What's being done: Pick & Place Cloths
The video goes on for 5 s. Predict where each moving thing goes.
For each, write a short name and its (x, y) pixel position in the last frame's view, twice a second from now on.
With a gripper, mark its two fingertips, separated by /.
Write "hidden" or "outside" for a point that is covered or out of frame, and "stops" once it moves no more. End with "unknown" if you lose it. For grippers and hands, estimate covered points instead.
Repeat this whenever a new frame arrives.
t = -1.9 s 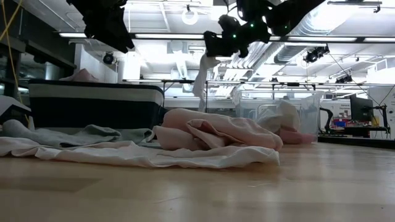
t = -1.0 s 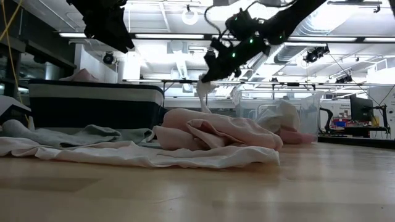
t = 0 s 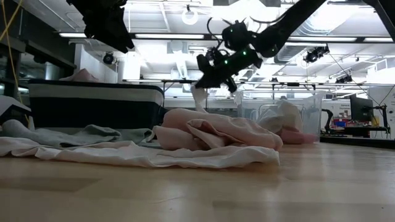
white sock: (199, 106) (199, 106) (198, 106) hidden hidden hidden hidden (213, 116) (206, 116) (197, 117) hidden
robot's right gripper: (197, 86)/(197, 86) (199, 89)/(199, 89) (197, 89)/(197, 89) (193, 86)/(199, 90) (195, 87)/(199, 89) (204, 104)/(204, 104) (200, 111)/(200, 111) (201, 113)/(201, 113) (196, 111)/(196, 111) (188, 106)/(188, 106) (206, 85)/(206, 85)

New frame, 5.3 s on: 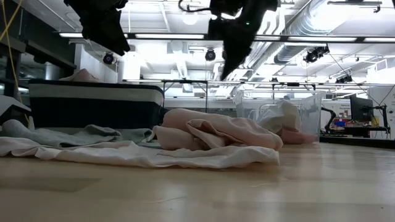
pink cloth: (215, 131) (215, 131) (215, 131) (213, 128) (210, 123) (211, 107) (233, 69) (240, 40) (256, 57) (277, 83) (275, 97)
robot's right gripper: (223, 80)/(223, 80) (256, 106)/(244, 109) (237, 101)/(219, 105) (232, 121)/(216, 123) (225, 127)/(223, 127) (228, 64)/(228, 64) (242, 12)/(242, 12) outside (276, 7)/(276, 7) (277, 41)/(278, 41) (272, 73)/(272, 73)

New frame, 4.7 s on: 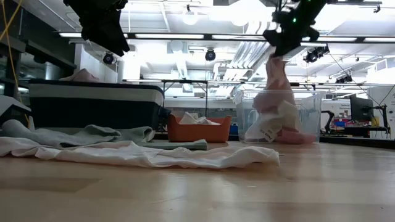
pink cloth: (275, 91) (275, 102) (277, 107) stops
robot's left gripper: (126, 51)/(131, 47) (126, 51)/(131, 46) (138, 49)/(138, 42) (144, 46)/(141, 38) (142, 48)/(139, 39) (108, 75)/(105, 69) (67, 98)/(62, 91) (33, 108)/(17, 102) (50, 101)/(38, 100) (24, 101)/(3, 93) (7, 126)/outside
robot's right gripper: (275, 57)/(275, 57) (270, 82)/(270, 82) (276, 96)/(276, 96) (273, 96)/(279, 97) (271, 75)/(282, 78) (272, 59)/(283, 65) (272, 50)/(281, 56) (271, 44)/(279, 50) stops

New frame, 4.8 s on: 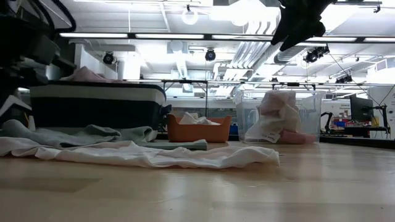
dark blue sock with tag: hidden hidden hidden hidden (17, 108) (64, 81) (124, 47) (160, 45) (191, 60) (191, 82) (193, 92)
robot's left gripper: outside outside outside outside (3, 89)/(3, 89) (70, 54)/(70, 54) (122, 14)/(122, 14) (159, 26)/(159, 26) (187, 43)/(187, 43) (186, 68)/(186, 68) (190, 79)/(190, 79)
robot's right gripper: (273, 45)/(281, 50) (273, 45)/(281, 51) (273, 45)/(281, 51) (273, 42)/(280, 49) (273, 42)/(280, 48) (271, 42)/(279, 49) (264, 34)/(271, 42) (262, 30)/(268, 38) stops

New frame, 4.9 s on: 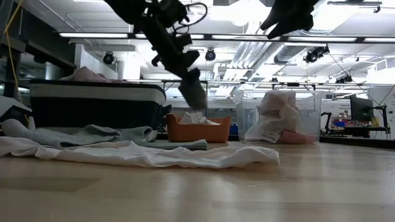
dark blue sock with tag: (193, 90) (195, 101) (197, 111) (198, 117) (199, 117) stops
robot's left gripper: (189, 75)/(189, 75) (195, 92)/(195, 92) (197, 110)/(197, 110) (195, 116)/(195, 116) (194, 116)/(200, 116) (191, 107)/(204, 105) (192, 105)/(205, 104) (190, 90)/(203, 87) (177, 74)/(184, 70) (151, 93)/(136, 95) (153, 111)/(130, 116)

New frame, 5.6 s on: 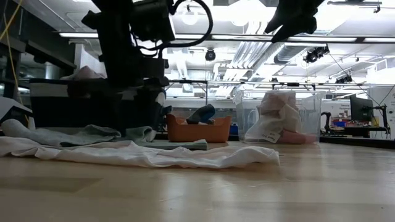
green sock: (151, 139) (150, 139) (149, 139) (149, 135) (151, 122) (161, 103) (179, 86) (191, 77) (202, 67) (202, 79) (202, 91)
gray sock: (64, 136) (64, 136) (64, 136) (64, 135) (69, 132) (100, 127) (137, 126) (141, 131) (144, 136) stops
robot's left gripper: (153, 122)/(130, 130) (150, 128)/(130, 135) (136, 133)/(134, 133) (137, 125)/(137, 125) (151, 96)/(151, 96) (163, 72)/(163, 72) (181, 46)/(181, 46) (194, 31)/(194, 31) (200, 28)/(200, 28) (197, 42)/(197, 42) (204, 59)/(204, 59)

